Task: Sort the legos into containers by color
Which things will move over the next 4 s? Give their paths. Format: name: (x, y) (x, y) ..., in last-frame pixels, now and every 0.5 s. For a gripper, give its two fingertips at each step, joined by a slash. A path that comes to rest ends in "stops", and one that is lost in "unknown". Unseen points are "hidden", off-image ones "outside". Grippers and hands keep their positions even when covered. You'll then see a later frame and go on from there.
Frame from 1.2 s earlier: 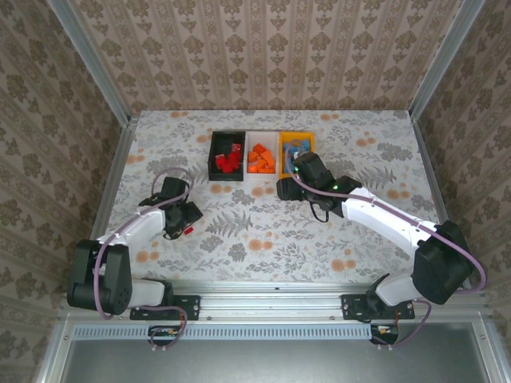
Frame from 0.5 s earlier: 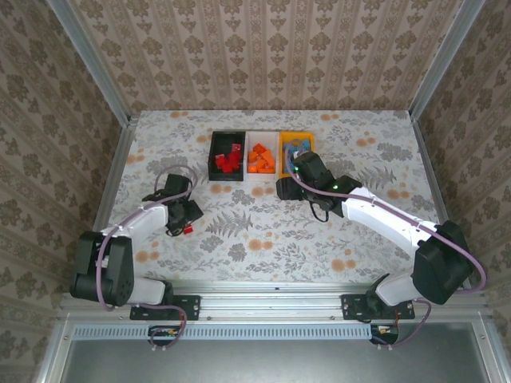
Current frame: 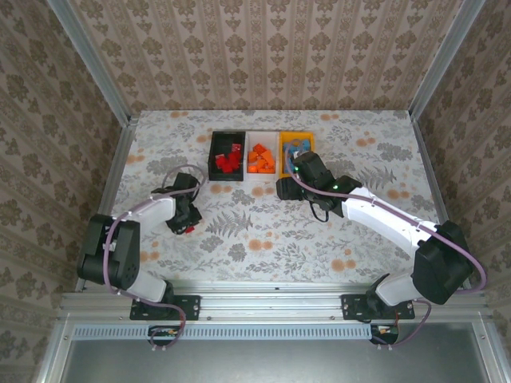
red lego brick: (188, 227) (199, 203) (210, 178) (219, 158) stops
robot's left gripper: (184, 226)/(190, 223) (216, 154)/(222, 152) (223, 151)/(238, 148) (190, 140)/(221, 137) (151, 202)/(182, 199) (148, 192)/(176, 189) (152, 180)/(179, 179) stops
robot's right gripper: (282, 186)/(302, 183) (287, 190)/(307, 188) (292, 186)/(312, 184) (292, 177)/(321, 172) (312, 172)/(340, 174) (321, 179)/(351, 172) (346, 179)/(375, 179) (343, 175)/(371, 175) (343, 175)/(370, 175)

